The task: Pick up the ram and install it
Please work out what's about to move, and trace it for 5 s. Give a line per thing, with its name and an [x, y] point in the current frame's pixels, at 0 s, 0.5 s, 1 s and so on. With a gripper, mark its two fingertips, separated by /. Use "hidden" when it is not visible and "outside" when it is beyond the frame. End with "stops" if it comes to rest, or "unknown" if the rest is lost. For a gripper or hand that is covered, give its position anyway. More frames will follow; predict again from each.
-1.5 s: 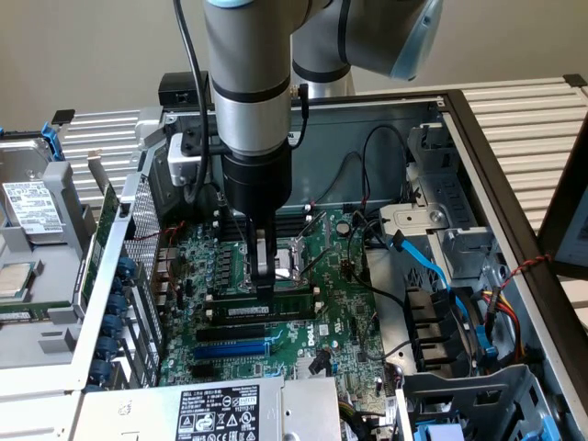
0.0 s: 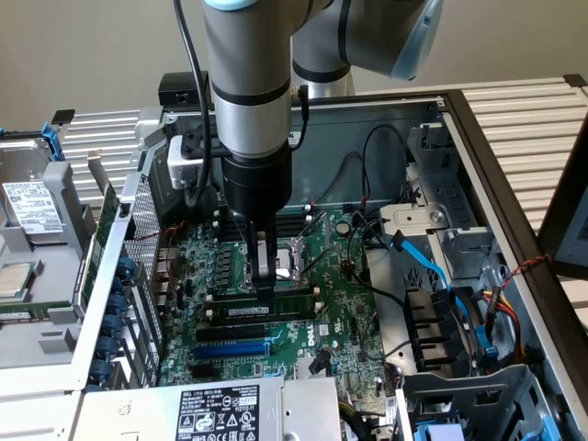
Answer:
black robot gripper: [266, 301]/[266, 298] [266, 302]/[266, 298] [266, 302]/[266, 298] [266, 303]/[266, 300] [266, 304]/[266, 300] [265, 295]/[265, 292] [264, 286]/[264, 282] [263, 283]/[263, 279] stops

